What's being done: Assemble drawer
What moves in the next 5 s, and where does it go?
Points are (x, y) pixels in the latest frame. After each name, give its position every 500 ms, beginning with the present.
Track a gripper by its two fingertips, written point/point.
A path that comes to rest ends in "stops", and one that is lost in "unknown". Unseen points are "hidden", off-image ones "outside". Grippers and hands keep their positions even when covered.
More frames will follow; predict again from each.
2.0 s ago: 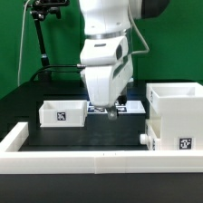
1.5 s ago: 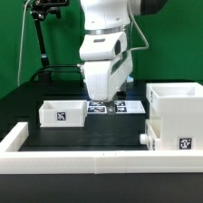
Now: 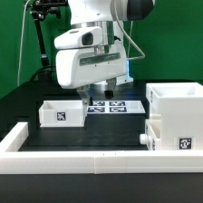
gripper: (89, 105)/(107, 99) (90, 105)/(103, 98) (77, 105)/(89, 100) (68, 98)/(88, 95) (66, 95)/(95, 93) (64, 97)/(92, 95) (67, 101)/(94, 99) (69, 102)/(97, 100) (75, 109)/(100, 107) (75, 110)/(100, 108) (80, 113)/(105, 112)

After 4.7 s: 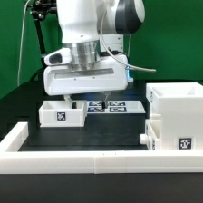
small white drawer with knob: (63, 114) (63, 114) (63, 114) (63, 114) (60, 114) (58, 114) (67, 108) (78, 98) (83, 99) (93, 100) (103, 102)
gripper: (76, 110)/(101, 108) (78, 115)/(104, 114) (72, 115)/(98, 114) (67, 115)/(91, 114) (78, 114)/(80, 114) (78, 114)/(80, 114) (89, 105)/(91, 105) (95, 95)/(96, 95) (92, 97)/(93, 97) (93, 97)/(93, 97) (92, 100)/(92, 99)

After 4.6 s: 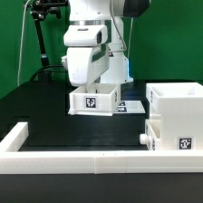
small white drawer with knob: (95, 100) (105, 102) (105, 106) (112, 110) (118, 113) (119, 116) (125, 118) (130, 119) (134, 119) (139, 119) (141, 119)
gripper: (92, 97)/(93, 97) (93, 101)/(93, 101) (92, 104)/(92, 103) (96, 106)/(96, 105) (108, 112)/(107, 111) (107, 113)/(107, 113) (111, 115)/(111, 114) (120, 115)/(120, 115) (121, 115)/(121, 115) (124, 116)/(124, 115) (124, 116)/(124, 115)

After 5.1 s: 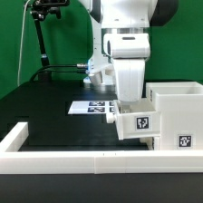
small white drawer with knob: (141, 119) (141, 119) (141, 119) (141, 119) (141, 119) (141, 119) (143, 119) (144, 119) (152, 118) (166, 118) (174, 118)
gripper: (124, 116)/(124, 115) (124, 110)/(122, 106) (109, 85)/(108, 78) (87, 90)/(87, 81) (80, 105)/(79, 95) (81, 114)/(81, 101) (101, 118)/(102, 103) (102, 118)/(104, 103) (112, 118)/(113, 103) (126, 117)/(125, 102) (136, 116)/(136, 101)

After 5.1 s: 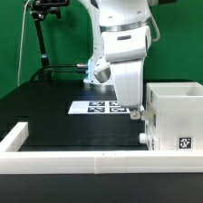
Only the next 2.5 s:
gripper: (136, 116)/(136, 101) (119, 100)/(122, 88) (114, 85)/(120, 75) (112, 84)/(119, 75) (105, 65)/(119, 60) (106, 66)/(121, 61)

